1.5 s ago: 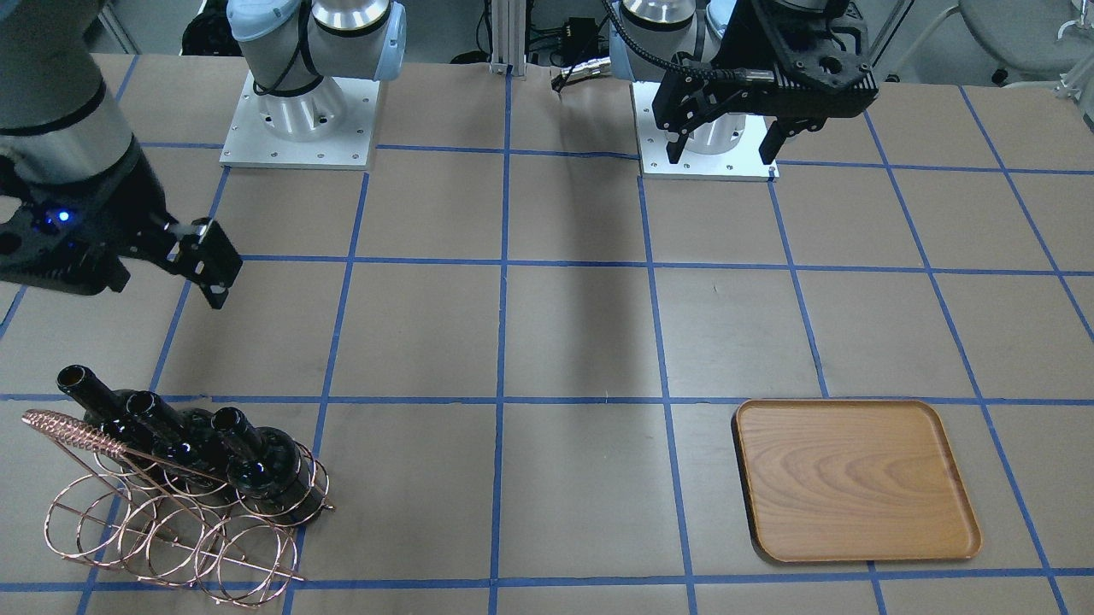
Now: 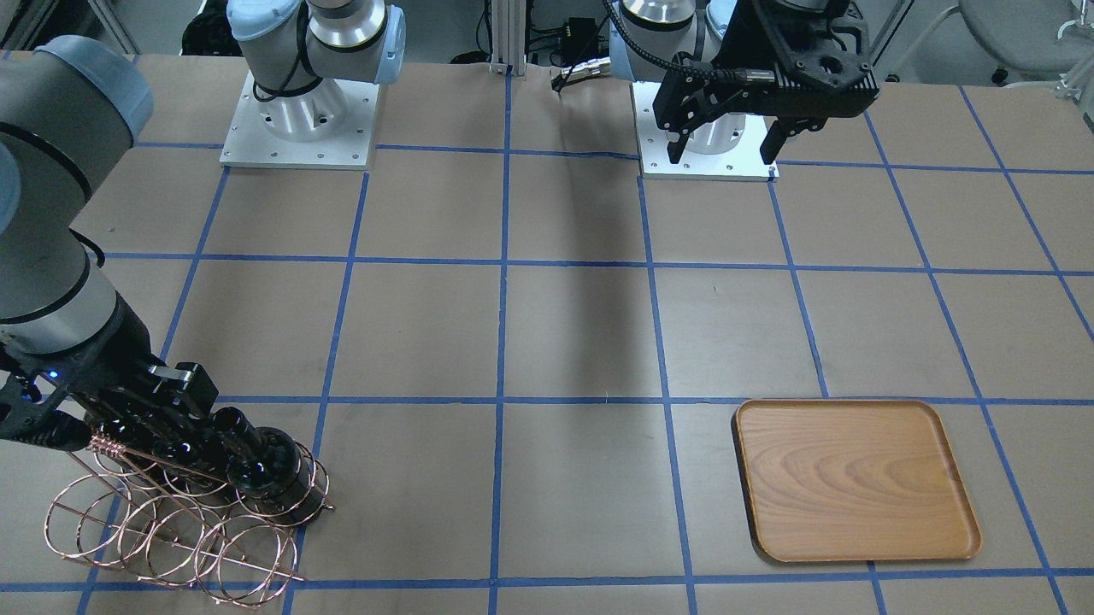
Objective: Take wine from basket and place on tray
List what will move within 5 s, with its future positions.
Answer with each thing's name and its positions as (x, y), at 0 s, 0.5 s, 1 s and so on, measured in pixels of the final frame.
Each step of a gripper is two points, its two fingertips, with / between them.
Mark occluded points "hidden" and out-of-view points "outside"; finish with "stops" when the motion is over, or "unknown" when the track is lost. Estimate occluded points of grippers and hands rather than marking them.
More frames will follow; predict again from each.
dark wine bottle: (193, 442) (193, 442) (193, 442) (183, 418) (162, 366) (266, 337) (403, 313) (493, 316) (537, 338) stops
robot's left gripper: (760, 158)/(676, 157) (760, 157)/(676, 157) (760, 159)/(675, 158) (760, 159)/(675, 158) (760, 159)/(676, 158) (761, 158)/(676, 158) (771, 160)/(687, 160) (824, 160)/(740, 162) (827, 159)/(743, 161) (826, 158)/(742, 160) (816, 162)/(734, 164)
robot's right gripper: (209, 417)/(139, 404) (200, 417)/(144, 407) (193, 413)/(160, 407) (183, 410)/(154, 404) (137, 328)/(104, 322) (219, 213)/(184, 206) (419, 221)/(389, 216) (526, 259)/(499, 255) (551, 287)/(526, 283) (562, 288)/(509, 282) (474, 301)/(390, 293)

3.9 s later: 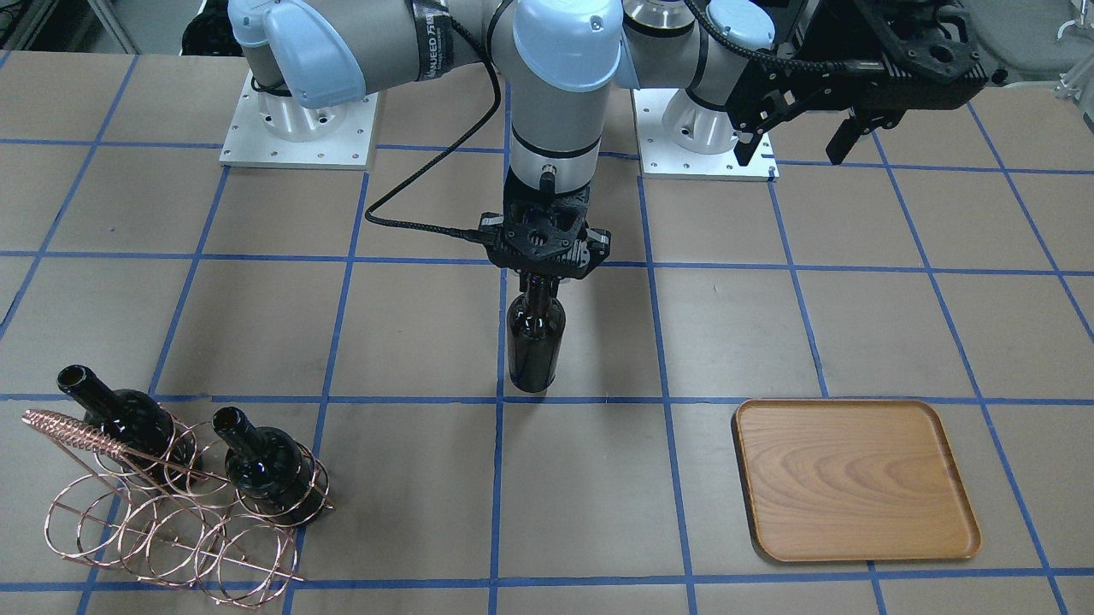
dark wine bottle: (537, 338) (537, 338) (537, 338) (537, 338) (537, 338) (537, 338) (538, 338) (540, 338) (628, 365) (751, 402) (874, 439)
robot's left gripper: (827, 159)/(743, 161) (826, 159)/(742, 160) (819, 159)/(736, 161) (760, 188)/(679, 193) (655, 246)/(577, 252) (595, 285)/(520, 287) (577, 294)/(511, 295) (557, 296)/(531, 296) (619, 309)/(592, 308) (805, 355)/(777, 354) (927, 390)/(900, 393)
robot's right gripper: (551, 285)/(525, 281) (559, 288)/(516, 282) (502, 300)/(421, 293) (326, 252)/(233, 242) (310, 207)/(218, 198) (315, 209)/(224, 201) stops

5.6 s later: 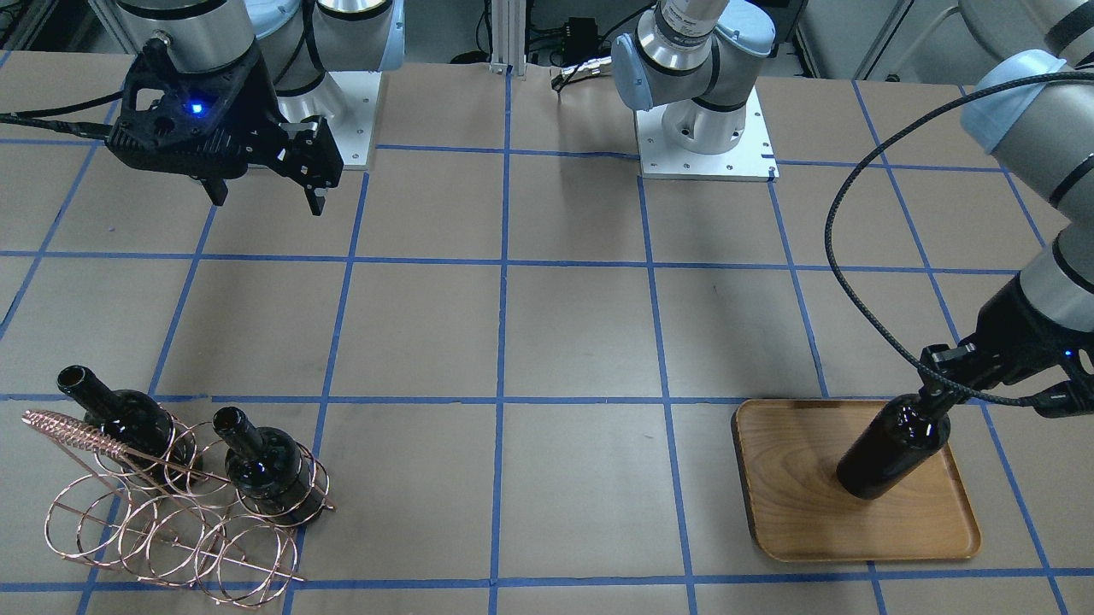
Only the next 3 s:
robot's left gripper: (949, 395)/(923, 397) (941, 398)/(916, 399) (961, 399)/(906, 397) (976, 330)/(898, 328) (910, 235)/(830, 242) (809, 206)/(723, 213) (803, 201)/(716, 206)
robot's right gripper: (320, 211)/(232, 203) (312, 207)/(220, 199) (308, 191)/(212, 190) (305, 179)/(208, 178) stops

